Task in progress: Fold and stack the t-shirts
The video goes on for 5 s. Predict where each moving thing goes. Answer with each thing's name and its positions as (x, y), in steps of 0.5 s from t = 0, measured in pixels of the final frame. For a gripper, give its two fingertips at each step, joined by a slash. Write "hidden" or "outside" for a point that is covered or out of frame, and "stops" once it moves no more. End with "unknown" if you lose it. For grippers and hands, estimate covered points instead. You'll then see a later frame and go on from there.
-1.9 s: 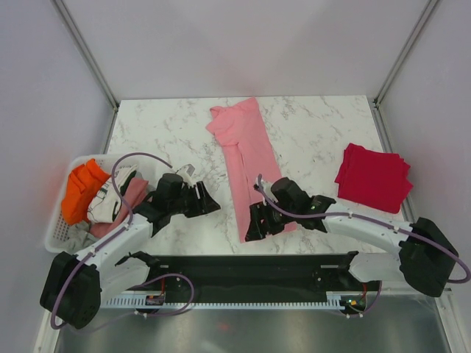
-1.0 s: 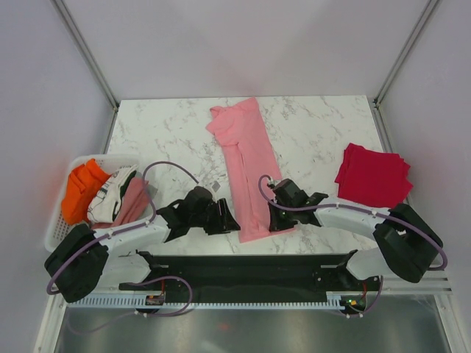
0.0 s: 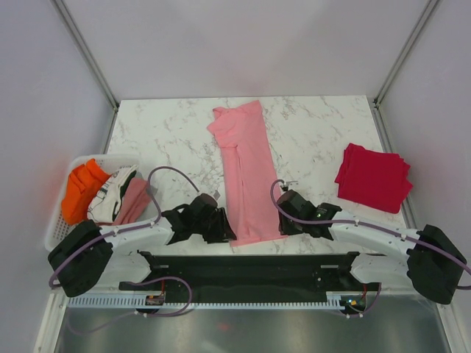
pink t-shirt: (247, 172) (247, 172) (248, 172) (247, 166) (246, 158) (245, 153) (244, 151) (244, 151) (244, 151) (244, 151) (245, 157)
robot's left gripper: (228, 239)/(236, 237) (234, 242)/(235, 241) (231, 245)/(231, 245) (225, 235)/(225, 235) (226, 193)/(226, 193) (225, 162)/(225, 162) (216, 174)/(228, 164) (220, 200)/(230, 194) (223, 198)/(231, 194) (225, 196)/(230, 193) (227, 197)/(227, 197)
robot's right gripper: (279, 229)/(286, 228) (286, 234)/(286, 234) (285, 237)/(285, 237) (284, 226)/(284, 226) (278, 183)/(278, 183) (274, 155)/(274, 155) (270, 164)/(284, 166) (274, 189)/(285, 191) (275, 188)/(284, 189) (275, 188)/(277, 188) (275, 193)/(275, 193)

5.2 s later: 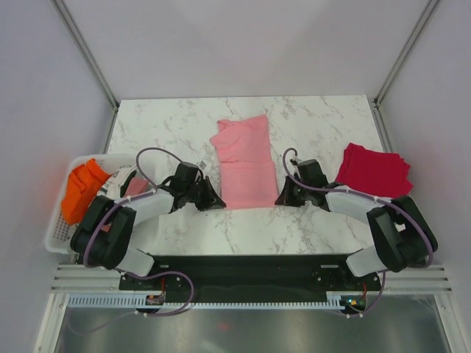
pink t-shirt: (246, 162) (245, 180) (248, 180) (249, 176) (245, 170) stops
robot's left gripper: (225, 205)/(225, 205) (227, 220)/(227, 220) (228, 206)/(228, 206) (219, 173)/(219, 173) (209, 162)/(221, 148) (214, 170)/(225, 160) (216, 161)/(225, 154) (218, 152)/(230, 144) (216, 153)/(228, 145) (222, 154)/(228, 151) (226, 155)/(230, 152)
robot's right gripper: (276, 203)/(276, 203) (282, 209)/(282, 209) (287, 182)/(287, 182) (273, 153)/(273, 153) (254, 135)/(270, 138) (258, 143)/(270, 145) (252, 144)/(265, 145) (258, 147)/(258, 147) (264, 150)/(277, 152) (322, 155)/(336, 158) (337, 176)/(346, 176)

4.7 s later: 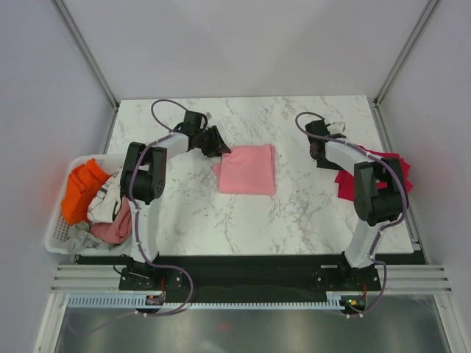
pink t-shirt: (246, 170) (246, 170) (246, 170) (246, 170) (246, 170) (246, 170) (246, 170) (245, 174) (258, 173) (280, 176) (311, 177)
folded red t-shirt: (373, 178) (373, 178) (343, 176) (329, 175) stops
robot's left gripper: (225, 155)/(230, 152) (226, 155)/(230, 152) (225, 155)/(230, 153) (224, 155)/(231, 151) (220, 156)/(231, 150) (219, 157)/(229, 151) (223, 153)/(232, 148) (232, 151)/(232, 151) (237, 155)/(237, 155) (253, 153)/(253, 153) (297, 161)/(297, 161)
robot's right gripper: (331, 167)/(343, 169) (340, 177)/(344, 177) (321, 172)/(321, 172) (284, 160)/(301, 160) (265, 154)/(280, 158) (266, 150)/(275, 153) (265, 148)/(273, 151) (264, 150)/(264, 150) (277, 147)/(277, 147) (308, 155)/(308, 155) (352, 159)/(352, 159)

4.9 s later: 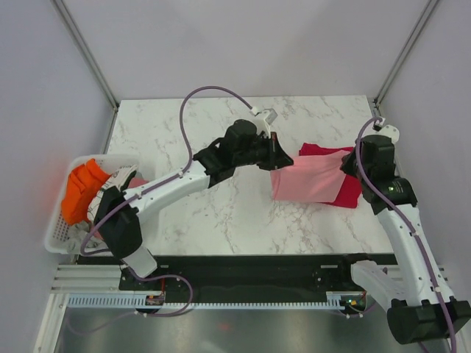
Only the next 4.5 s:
pink t-shirt: (309, 177) (324, 177) (335, 177) (335, 176) (335, 176) (336, 176) (340, 176) (348, 176) (352, 177) (352, 177)
folded red t-shirt: (328, 175) (328, 175) (328, 175) (328, 175) (328, 175) (329, 175) (333, 175) (339, 175) stops
robot's left gripper: (292, 161)/(292, 161) (319, 161)/(319, 161) (319, 144)/(333, 144) (258, 128)/(279, 125) (211, 164)/(232, 161) (195, 185)/(216, 182) (194, 185)/(215, 182) (194, 185)/(215, 182) (187, 188)/(209, 185) (183, 196)/(204, 194)
robot's right gripper: (346, 158)/(346, 158) (374, 163)/(374, 163) (365, 153)/(379, 164) (352, 133)/(370, 144) (294, 158)/(304, 159) (286, 173)/(292, 173) (298, 179)/(304, 179) (302, 176)/(311, 176) (274, 185)/(298, 181) (278, 189)/(301, 187)

